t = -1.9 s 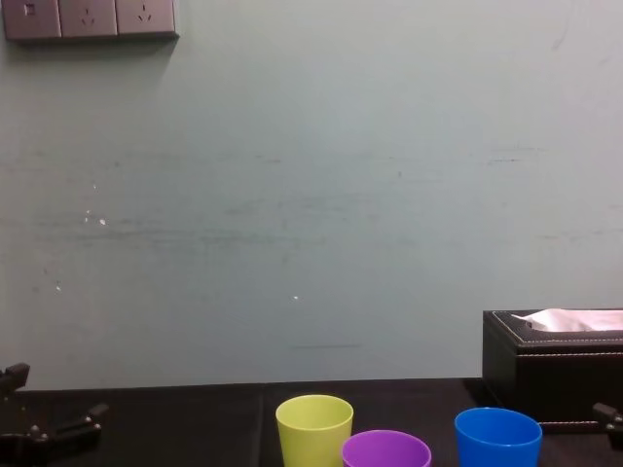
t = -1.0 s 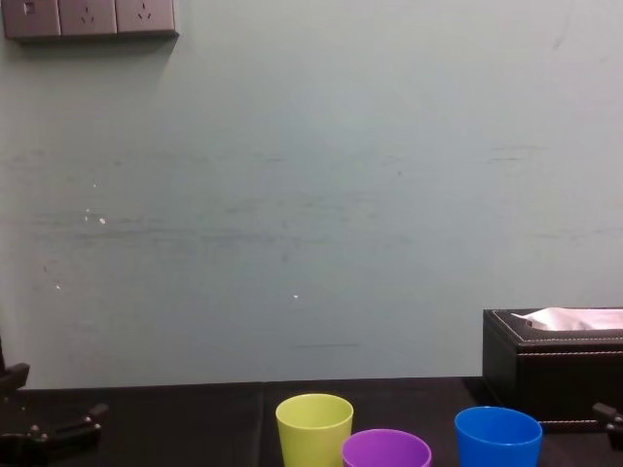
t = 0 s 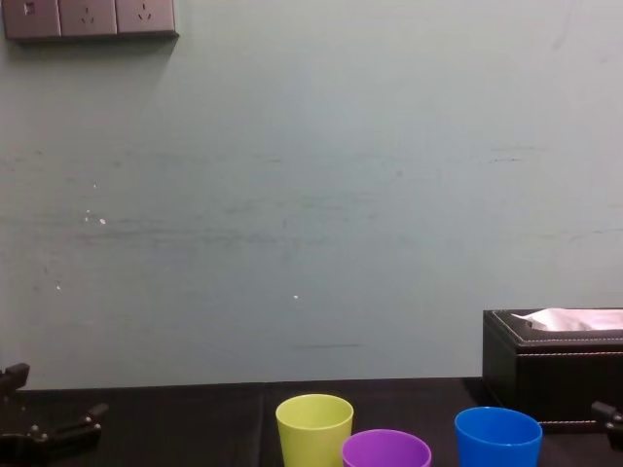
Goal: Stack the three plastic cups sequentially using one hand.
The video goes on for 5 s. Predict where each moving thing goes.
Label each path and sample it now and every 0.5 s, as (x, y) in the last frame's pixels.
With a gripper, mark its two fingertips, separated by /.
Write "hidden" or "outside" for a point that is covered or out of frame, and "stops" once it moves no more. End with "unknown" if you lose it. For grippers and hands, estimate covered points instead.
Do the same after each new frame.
right gripper: (597, 410)/(621, 374) (569, 436)/(608, 411) (541, 462)/(594, 449) (524, 465)/(578, 457) (504, 465)/(557, 451) (490, 465)/(544, 449) (479, 465)/(532, 448) (468, 465)/(521, 448) (463, 465)/(517, 449) (460, 465)/(514, 451) (463, 465)/(506, 462)

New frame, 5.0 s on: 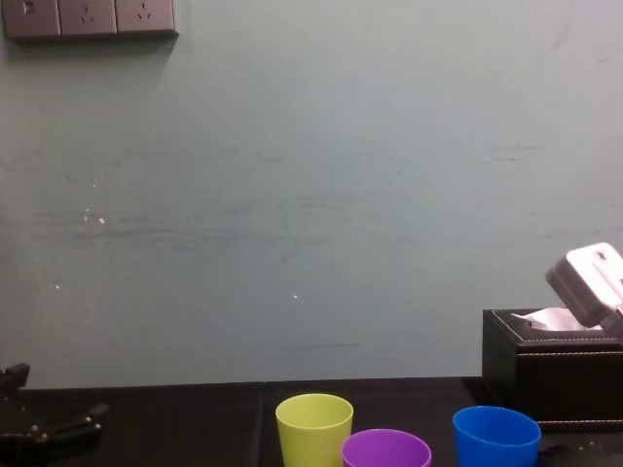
blue plastic cup: (494, 459) (494, 431) (438, 359) (371, 316) (321, 325) (311, 347) (311, 357) (315, 367) (315, 389) (315, 414) (314, 434)
right gripper: (463, 465)/(506, 462) (463, 460)/(506, 435) (407, 381)/(448, 361) (341, 333)/(381, 318) (291, 344)/(329, 328) (280, 365)/(318, 347) (281, 373)/(319, 356) (285, 384)/(323, 366) (284, 389)/(329, 367) (280, 393)/(336, 364) (277, 395)/(341, 361)

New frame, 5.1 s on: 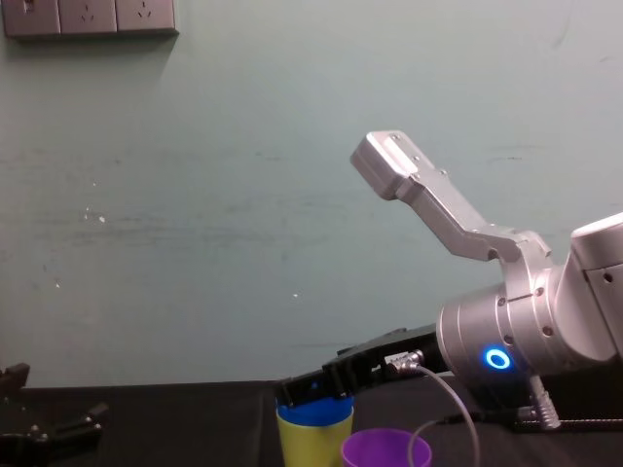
purple plastic cup: (386, 465) (386, 465) (386, 465) (386, 465) (386, 465) (386, 465) (386, 465) (386, 465) (386, 465) (387, 465) (376, 435)
right gripper: (277, 394)/(341, 360) (316, 371)/(382, 336) (369, 410)/(439, 370) (403, 465)/(476, 438) (405, 465)/(478, 465) (383, 465)/(458, 465) (360, 465)/(436, 465) (347, 465)/(422, 465) (344, 465)/(417, 465) (348, 465)/(405, 465) (341, 439)/(385, 434)

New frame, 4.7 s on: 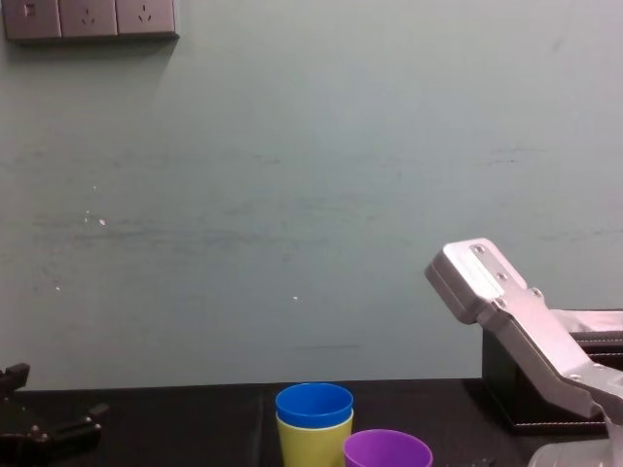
purple plastic cup: (387, 465) (369, 414) (351, 362) (331, 334) (316, 338) (312, 363) (313, 396) (314, 422) stops
right gripper: (351, 465)/(397, 465) (334, 420)/(378, 412) (316, 373)/(358, 358) (297, 347)/(338, 329) (283, 350)/(323, 333) (276, 361)/(320, 341) (273, 370)/(323, 346) (272, 376)/(328, 349) (309, 353)/(374, 323) (386, 358)/(466, 320) (433, 409)/(518, 370)

